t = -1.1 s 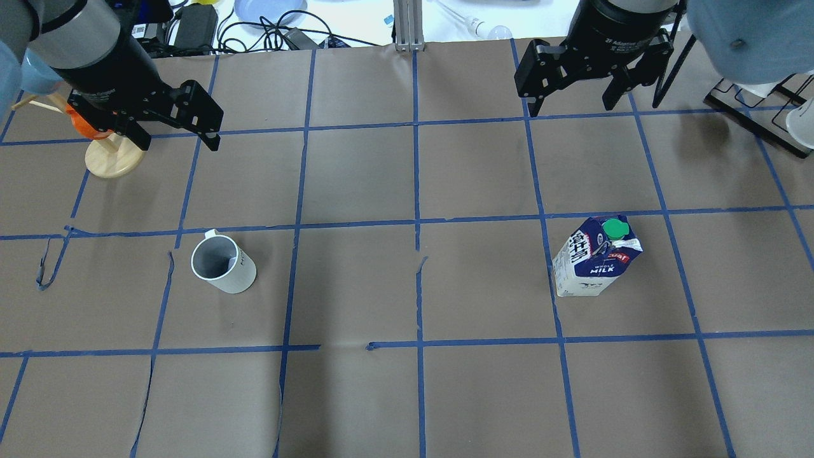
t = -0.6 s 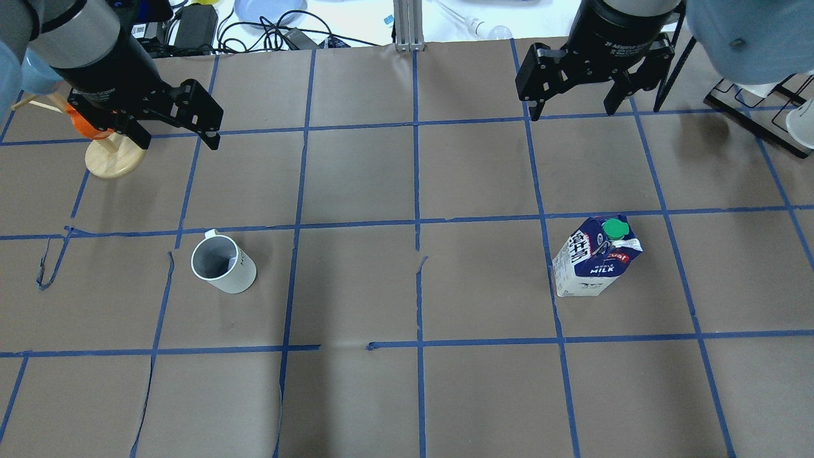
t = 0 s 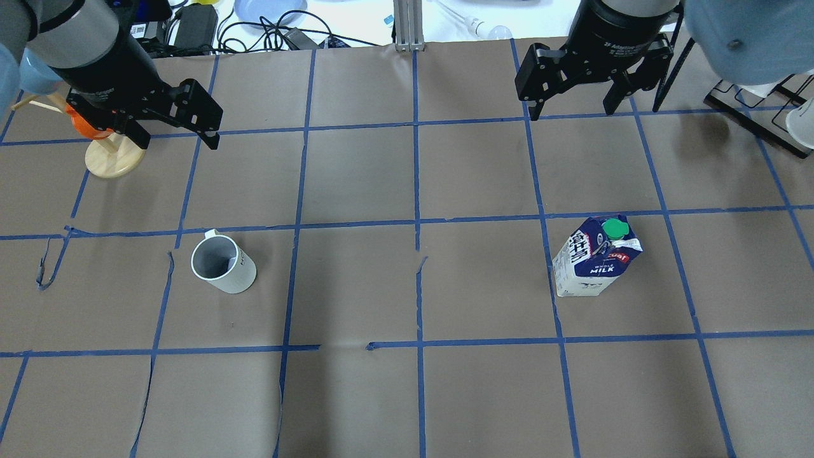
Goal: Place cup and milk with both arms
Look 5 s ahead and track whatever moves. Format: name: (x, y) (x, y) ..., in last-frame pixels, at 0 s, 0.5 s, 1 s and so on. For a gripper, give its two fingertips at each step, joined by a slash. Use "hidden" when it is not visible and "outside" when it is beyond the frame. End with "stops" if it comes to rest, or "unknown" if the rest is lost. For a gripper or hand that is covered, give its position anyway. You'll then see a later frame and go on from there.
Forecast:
white mug: (224, 263) (224, 263) (224, 263) (224, 263) (224, 263) (224, 263) (224, 263) (224, 263) (220, 246) (216, 228) (253, 182)
robot's left gripper: (151, 144)/(214, 144) (150, 145)/(214, 144) (150, 145)/(214, 144) (147, 139)/(211, 139) (130, 153)/(191, 147) (141, 216)/(193, 208) (152, 259)/(201, 249) (165, 267)/(210, 257) (184, 269)/(206, 264) (189, 242)/(192, 241) (225, 189)/(227, 188)
robot's right gripper: (535, 114)/(604, 109) (535, 113)/(604, 108) (535, 113)/(604, 108) (535, 115)/(604, 110) (536, 118)/(604, 112) (540, 117)/(608, 110) (538, 121)/(606, 115) (537, 133)/(603, 127) (539, 140)/(605, 134) (546, 161)/(610, 153) (582, 190)/(641, 183)

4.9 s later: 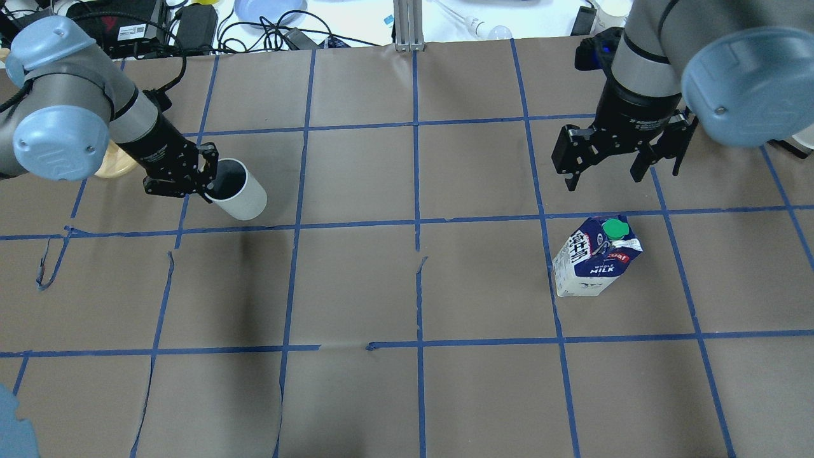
white mug: (237, 188) (300, 164) (368, 162) (401, 162) (406, 164) stops
blue and white milk carton: (595, 257) (595, 257) (595, 257) (598, 256) (572, 213) (544, 167) (494, 143) (462, 150) (455, 153) stops
robot's left gripper: (210, 201)/(212, 200) (281, 173)/(283, 172) (353, 173)/(354, 171) (390, 173)/(391, 171) (404, 178)/(408, 170) (367, 158)/(394, 123) (277, 121)/(325, 98) (221, 109)/(278, 91) (193, 131)/(252, 114) (178, 151)/(241, 134) (172, 149)/(236, 132)
robot's right gripper: (571, 183)/(631, 176) (591, 222)/(646, 216) (584, 244)/(632, 240) (589, 239)/(623, 237) (597, 215)/(620, 214) (558, 149)/(579, 149) (488, 121)/(508, 121) (451, 134)/(471, 134) (443, 136)/(475, 136) (442, 109)/(496, 108) (506, 101)/(572, 96)

